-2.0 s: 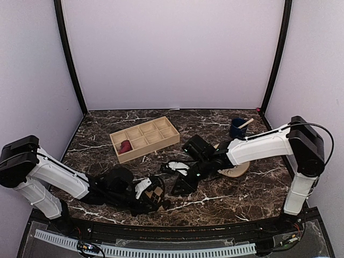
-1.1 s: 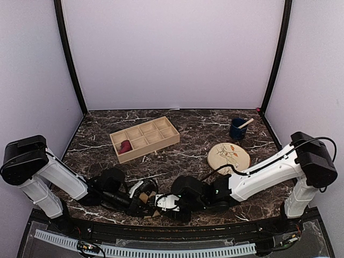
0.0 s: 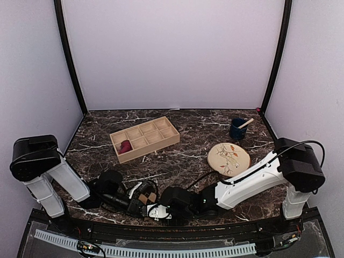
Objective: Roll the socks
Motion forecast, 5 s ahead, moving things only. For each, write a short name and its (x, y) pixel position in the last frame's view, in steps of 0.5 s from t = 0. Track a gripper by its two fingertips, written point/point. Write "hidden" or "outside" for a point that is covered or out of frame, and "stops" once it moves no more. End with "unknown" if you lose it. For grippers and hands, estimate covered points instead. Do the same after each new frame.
brown argyle socks: (149, 203) (149, 203) (150, 198) (169, 186) (162, 195) (162, 196) stops
robot's left gripper: (153, 215)/(153, 215) (153, 215)/(153, 215) (139, 190)/(145, 192) (137, 194)/(144, 196) (143, 192)/(148, 197) (146, 192)/(151, 198) (155, 197)/(159, 205) (157, 198)/(160, 209) (162, 197)/(164, 209) (162, 202)/(163, 209) (164, 205)/(164, 206)
robot's right gripper: (159, 217)/(159, 209) (158, 215)/(158, 213) (162, 209)/(162, 208) (179, 197)/(179, 197) (169, 202)/(169, 201) (169, 202)/(169, 201) (169, 205)/(169, 205) (169, 206)/(169, 206) (169, 206)/(170, 206) (171, 207)/(171, 207) (171, 207)/(173, 206)

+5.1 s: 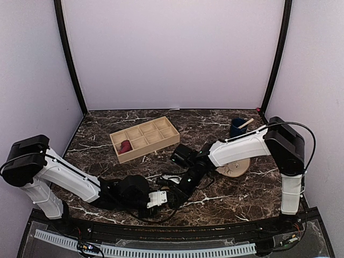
robot's left gripper: (164, 205)/(164, 206) (164, 205)/(164, 206) (163, 202)/(163, 204) (164, 203)/(164, 204) (165, 207)/(165, 208) (165, 207)/(165, 208) (165, 208)/(165, 208) (164, 207)/(164, 208) (155, 201)/(157, 205) (145, 193)/(148, 198) (146, 189)/(150, 197)
robot's right gripper: (171, 207)/(173, 205) (176, 205)/(179, 203) (181, 199)/(184, 195) (178, 204)/(181, 197) (175, 207)/(178, 198) (172, 212)/(173, 203) (172, 211)/(173, 206) (172, 208)/(172, 207) stops

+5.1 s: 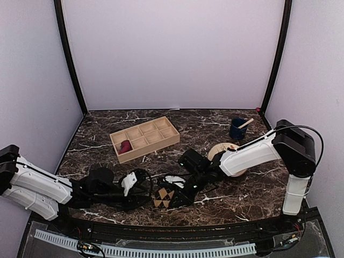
brown argyle socks: (164, 198) (165, 200) (166, 200) (166, 200) (166, 200) (166, 200) (167, 200) (168, 200) (168, 203) stops
robot's left gripper: (147, 189)/(151, 198) (155, 194)/(158, 205) (161, 201)/(162, 213) (163, 205)/(164, 215) (164, 208)/(165, 213) (166, 209)/(166, 211) (163, 206)/(163, 208) (162, 208)/(162, 209) (161, 211)/(161, 212) stops
robot's right gripper: (171, 206)/(171, 205) (172, 209)/(172, 209) (173, 210)/(173, 209) (173, 210)/(173, 210) (174, 210)/(174, 210) (174, 211)/(175, 210) (177, 211)/(179, 208) (183, 206)/(184, 202) (184, 210)/(186, 204) (183, 211)/(185, 203) (179, 212)/(182, 203)

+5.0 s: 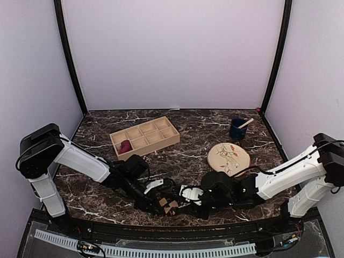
robot's left gripper: (162, 212)/(162, 213) (162, 212)/(162, 213) (162, 212)/(162, 213) (162, 212)/(162, 213) (162, 210)/(162, 213) (156, 202)/(157, 205) (148, 189)/(150, 193) (148, 191)/(151, 198) (158, 200)/(159, 210) (163, 207)/(163, 217) (165, 208)/(165, 218)
robot's right gripper: (180, 211)/(182, 202) (173, 215)/(174, 206) (171, 217)/(173, 207) (170, 214)/(170, 211) (170, 212)/(170, 211) (170, 211)/(170, 210) (170, 211)/(170, 210) (172, 210)/(173, 209) (174, 211)/(174, 210) stops

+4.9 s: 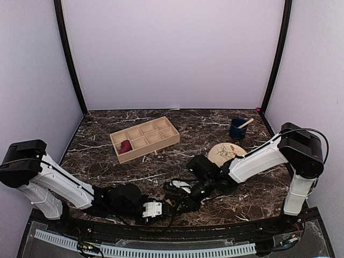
brown argyle socks: (169, 206) (169, 206) (171, 206) (172, 207) (174, 207) (175, 209) stops
robot's left gripper: (165, 208)/(165, 218) (168, 210)/(167, 216) (169, 212)/(169, 215) (169, 211)/(169, 214) (171, 212)/(171, 214) stops
robot's right gripper: (174, 212)/(175, 211) (175, 213)/(175, 212) (176, 213)/(177, 213) (177, 214)/(179, 210) (183, 214)/(185, 209) (188, 208)/(191, 202) (191, 209)/(195, 201) (192, 216)/(196, 206) (186, 221)/(189, 211) (182, 222)/(185, 212) (180, 221)/(182, 213)

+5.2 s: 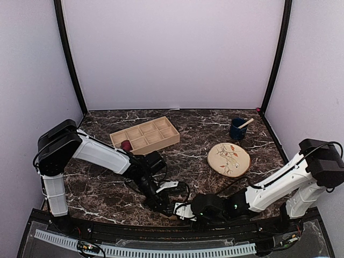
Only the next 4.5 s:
brown argyle socks: (175, 210) (175, 209) (174, 208) (174, 207) (176, 206) (178, 207) (180, 208) (181, 209) stops
robot's left gripper: (171, 214)/(170, 215) (171, 209)/(170, 213) (168, 202)/(168, 208) (164, 189)/(165, 196) (167, 194)/(169, 204) (172, 199)/(173, 210) (176, 202)/(175, 214) (178, 207)/(176, 218) (180, 207)/(177, 218) (183, 207)/(181, 217)
robot's right gripper: (180, 219)/(181, 214) (180, 215)/(181, 214) (182, 212)/(183, 211) (184, 211)/(184, 210) (185, 210)/(186, 209) (186, 212)/(186, 212) (187, 213)/(187, 213) (187, 215)/(187, 214) stops

